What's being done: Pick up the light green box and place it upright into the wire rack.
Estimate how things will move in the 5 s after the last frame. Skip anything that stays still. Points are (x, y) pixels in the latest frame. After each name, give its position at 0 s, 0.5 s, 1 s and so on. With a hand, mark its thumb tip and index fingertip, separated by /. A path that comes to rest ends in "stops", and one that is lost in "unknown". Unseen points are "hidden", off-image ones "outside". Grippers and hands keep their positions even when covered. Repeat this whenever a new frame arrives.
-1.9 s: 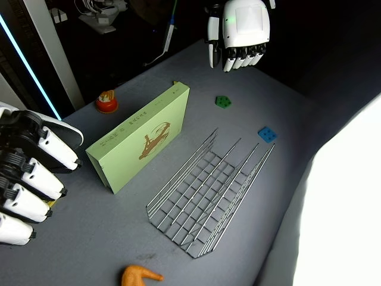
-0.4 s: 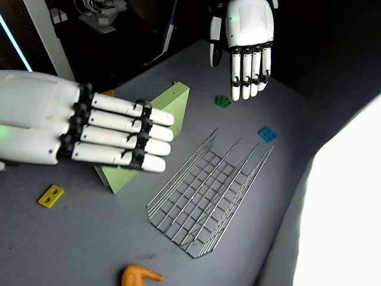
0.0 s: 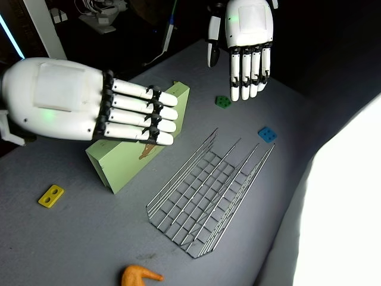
light green box: (139, 136) (139, 136) (139, 136) (139, 136) (139, 136) (137, 136) (139, 128) (142, 117) (147, 109) (156, 111) (168, 117)
left robot hand: (130, 107)/(177, 101) (133, 113)/(186, 109) (133, 118)/(188, 114) (132, 121)/(189, 118) (132, 123)/(188, 121) (133, 125)/(163, 124) (136, 115)/(160, 115) (138, 102)/(165, 102) (142, 92)/(171, 92) (151, 93)/(183, 91) (164, 98)/(199, 96)
right robot hand: (210, 66)/(235, 100) (212, 66)/(236, 100) (204, 66)/(227, 101) (210, 66)/(233, 100) (212, 67)/(235, 101) (209, 69)/(231, 102) stops

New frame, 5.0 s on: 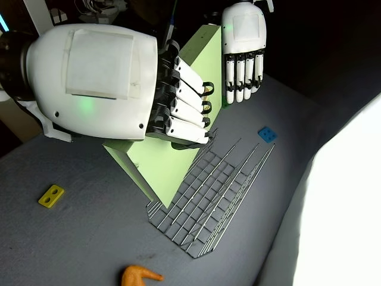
light green box: (168, 117) (180, 137) (189, 137) (195, 139) (196, 149) (194, 160) (191, 169) (189, 172) (193, 176) stops
left robot hand: (164, 98)/(199, 96) (179, 122)/(212, 121) (189, 125)/(219, 126) (196, 128)/(225, 131) (196, 138)/(224, 143) (192, 149)/(219, 155) (187, 160)/(214, 167) (183, 163)/(216, 171) (176, 163)/(227, 174) (184, 149)/(243, 158) (182, 126)/(230, 138)

